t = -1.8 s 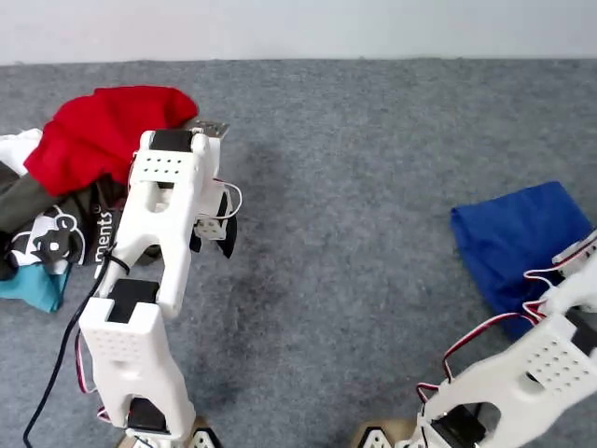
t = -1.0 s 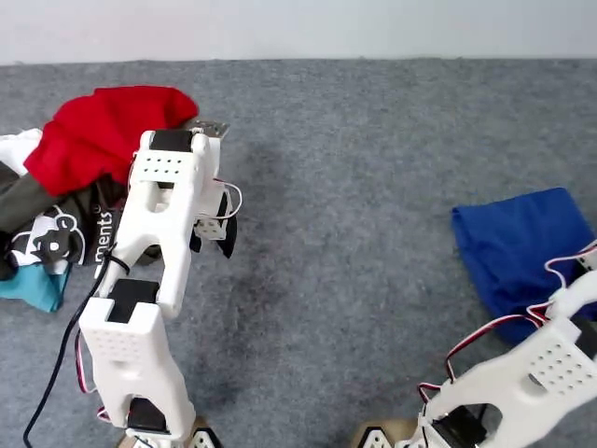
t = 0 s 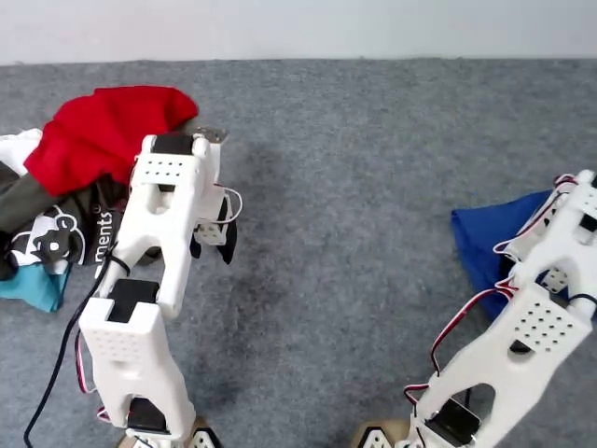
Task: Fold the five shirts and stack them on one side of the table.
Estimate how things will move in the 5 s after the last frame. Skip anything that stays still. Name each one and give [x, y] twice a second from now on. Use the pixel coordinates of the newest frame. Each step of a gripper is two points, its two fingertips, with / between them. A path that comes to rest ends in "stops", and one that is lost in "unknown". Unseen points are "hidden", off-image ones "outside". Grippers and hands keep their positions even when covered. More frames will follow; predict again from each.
red shirt: [118, 139] [118, 139] [118, 139] [122, 140] [127, 141] [141, 145] [192, 168] [222, 206] [222, 207] stops
dark gray printed shirt: [71, 219] [71, 219] [71, 219] [73, 221] [75, 223] [84, 227] [121, 241] [142, 257] stops
white shirt: [19, 161] hidden hidden hidden hidden [35, 163] [72, 172] stops
turquoise shirt: [22, 261] [22, 261] [22, 261] [22, 261] [22, 261] [21, 258] [17, 243] stops
left gripper: [197, 259]/[229, 264] [112, 228]/[144, 227] [26, 197]/[59, 189] [32, 184]/[59, 177] [60, 175]/[80, 170] [104, 176]/[119, 174] [204, 227]/[215, 229] [244, 298]/[254, 301] [244, 301]/[253, 305] [242, 305]/[250, 309] [238, 306]/[247, 310]
right gripper: [534, 287]/[556, 301] [483, 257]/[507, 265] [433, 226]/[458, 229] [423, 220]/[448, 222] [423, 220]/[448, 222] [423, 220]/[448, 222] [423, 220]/[448, 222] [419, 221]/[444, 223] [401, 220]/[427, 220] [394, 244]/[418, 245] [388, 254]/[411, 255]

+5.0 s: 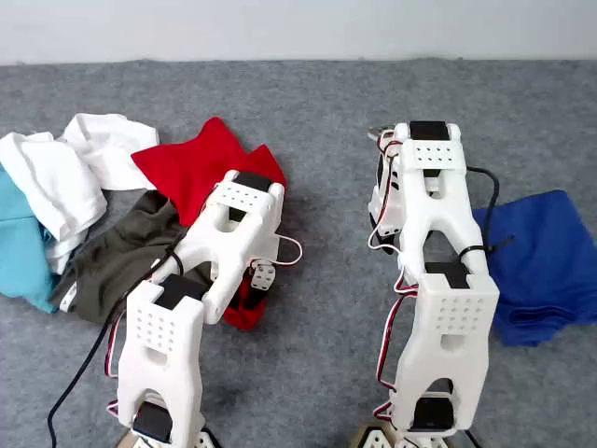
red shirt: [218, 209] [218, 209] [218, 209] [218, 209] [218, 209] [218, 209] [218, 209] [218, 209] [186, 222] [132, 243] [110, 254]
dark gray printed shirt: [140, 260] [140, 260] [140, 260] [140, 260] [140, 260] [140, 260] [140, 260] [140, 260] [120, 256] [88, 248] [75, 245]
right gripper: [388, 254]/[411, 255] [388, 254]/[411, 255] [388, 254]/[411, 255] [388, 254]/[411, 255] [388, 254]/[411, 255] [384, 231]/[410, 231] [366, 203]/[392, 196] stops

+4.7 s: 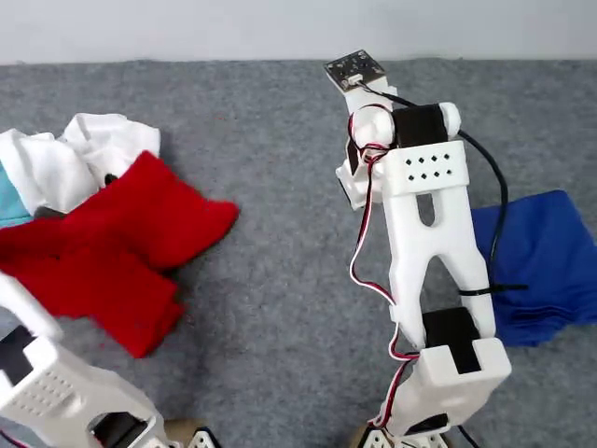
red shirt: [110, 252] [109, 256] [108, 260] [108, 261] [108, 261] [100, 252] [154, 263] [207, 274] [197, 290] [194, 296] [194, 296]
dark gray printed shirt: [75, 245] [75, 245] [75, 245] [75, 245] [75, 245] [78, 243] [92, 243] [106, 243] stops
left gripper: outside outside [65, 252]/[140, 233] [64, 261]/[115, 248] [62, 276]/[73, 273] [59, 248]/[68, 245] [131, 249]/[140, 249] [203, 250]/[212, 253] [206, 277]/[214, 280] [207, 286]/[215, 289] [207, 284]/[214, 288]
right gripper: [366, 203]/[392, 196] [365, 210]/[391, 202] [365, 216]/[391, 208] [364, 223]/[390, 216] [364, 231]/[390, 224] [367, 230]/[393, 223] [380, 222]/[406, 217] [394, 215]/[420, 211] [318, 226]/[341, 218] [279, 235]/[297, 227] [267, 238]/[279, 233]

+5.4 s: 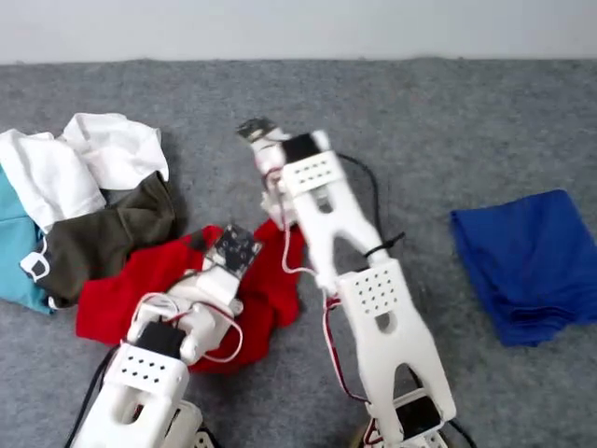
red shirt: [194, 295] [196, 280] [198, 284] [198, 287] [198, 290] [198, 290] [198, 290] [197, 287] [194, 282] [184, 281] [174, 284]
left gripper: [205, 280]/[214, 284] [157, 252]/[165, 253] [175, 261]/[185, 263] [158, 272]/[200, 270] [140, 282]/[215, 276] [152, 288]/[229, 289] [169, 286]/[218, 291] [166, 273]/[181, 275] [151, 264]/[161, 264] [125, 266]/[135, 266] [110, 271]/[120, 270]
right gripper: [284, 227]/[293, 223] [360, 194]/[371, 192] [368, 207]/[382, 205] [351, 208]/[367, 205] [334, 210]/[352, 205] [331, 210]/[349, 205] [331, 210]/[349, 205] [323, 213]/[340, 207] [306, 218]/[325, 210] [268, 227]/[288, 217] [222, 242]/[239, 232]

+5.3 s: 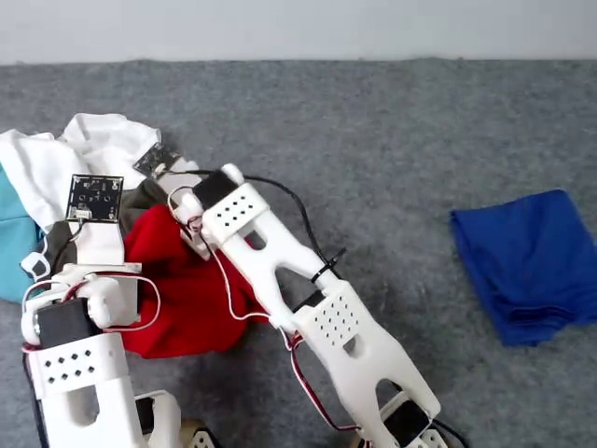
red shirt: [172, 285] [173, 286] [193, 276] [213, 266] [215, 269] [216, 273] [216, 273] [216, 272] [216, 270] [221, 261] [241, 221]
left gripper: [110, 272]/[120, 271] [110, 272]/[120, 271] [106, 263]/[118, 261] [103, 254]/[116, 252] [110, 237]/[151, 231] [118, 220]/[186, 211] [115, 240]/[172, 233] [115, 254]/[155, 250] [121, 243]/[133, 240] [116, 214]/[127, 213] [100, 138]/[115, 137]
right gripper: [205, 252]/[216, 245] [218, 245]/[227, 239] [275, 207]/[284, 203] [331, 170]/[340, 167] [340, 180]/[349, 177] [348, 190]/[357, 188] [348, 190]/[357, 188] [348, 190]/[357, 188] [349, 190]/[359, 187] [360, 181]/[370, 179] [390, 142]/[403, 140]

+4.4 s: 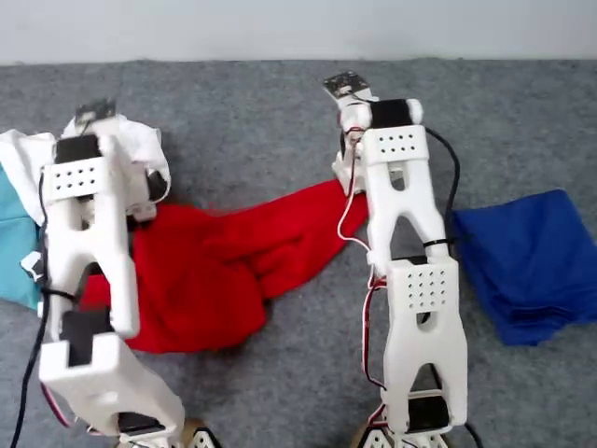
red shirt: [216, 269] [237, 229] [257, 189] [278, 149] [271, 190] [321, 213] [293, 178] [289, 191] [285, 203] [287, 217] [287, 215]
dark gray printed shirt: [104, 241] [104, 240] [103, 239] [103, 238] [106, 257] stops
left gripper: [119, 230]/[130, 228] [103, 153]/[118, 152] [86, 77]/[105, 76] [70, 0]/[93, 0] [25, 43]/[48, 42] [102, 34]/[125, 43] [129, 24]/[148, 36] [138, 31]/[155, 39] [146, 37]/[162, 42] [187, 73]/[197, 76] [194, 70]/[203, 72]
right gripper: [354, 189]/[364, 187] [384, 150]/[396, 148] [414, 111]/[428, 110] [444, 73]/[461, 71] [497, 101]/[517, 99] [551, 123]/[572, 125] [506, 118]/[525, 119] [483, 114]/[498, 114] [459, 110]/[472, 110] [410, 119]/[420, 119] [403, 106]/[412, 105]

